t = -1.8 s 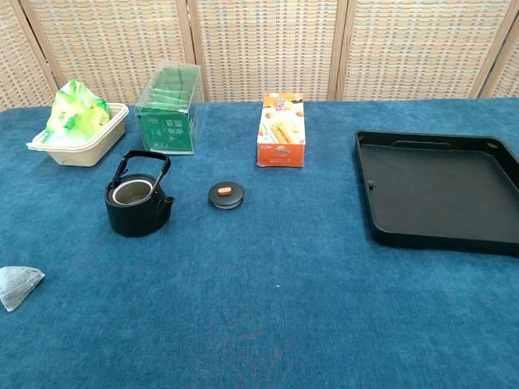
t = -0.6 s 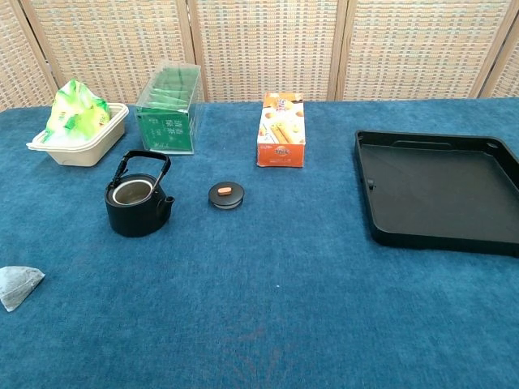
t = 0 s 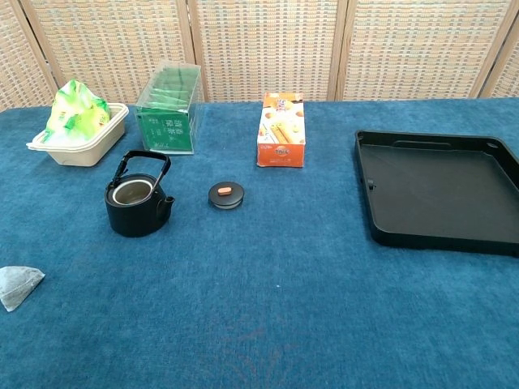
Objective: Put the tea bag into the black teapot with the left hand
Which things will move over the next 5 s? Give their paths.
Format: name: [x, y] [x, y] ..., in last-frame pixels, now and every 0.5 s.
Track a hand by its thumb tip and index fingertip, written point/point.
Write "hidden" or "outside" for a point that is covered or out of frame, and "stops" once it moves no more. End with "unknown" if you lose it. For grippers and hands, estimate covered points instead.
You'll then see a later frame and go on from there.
white pyramid tea bag: [18, 285] [18, 285] [18, 285] [18, 285] [18, 285] [18, 285] [18, 285] [18, 285] [18, 285] [39, 251] [72, 235]
left robot hand: outside outside outside outside outside outside outside outside outside [6, 195]/[14, 183] [29, 156]/[36, 143]

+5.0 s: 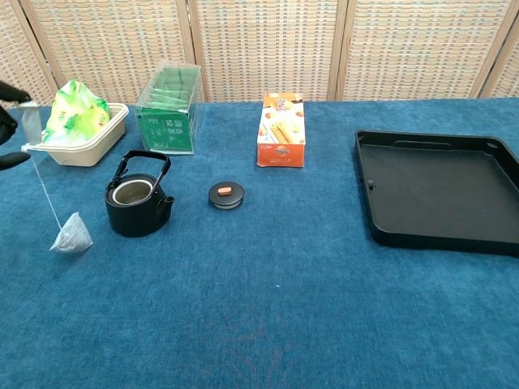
white pyramid tea bag: [72, 235] [108, 194] [131, 182] [131, 188] [131, 190] [131, 190] [131, 190] [132, 191] [134, 194] [131, 200] [131, 202]
left robot hand: [29, 156]/[36, 143] [58, 95]/[62, 83] [92, 88]/[97, 77] [79, 125]/[86, 114] [64, 162]/[73, 152] [45, 194]/[77, 167] [48, 184]/[94, 167] [73, 181]/[116, 180] [92, 197]/[129, 197] [92, 183]/[131, 182] [64, 159]/[109, 135]

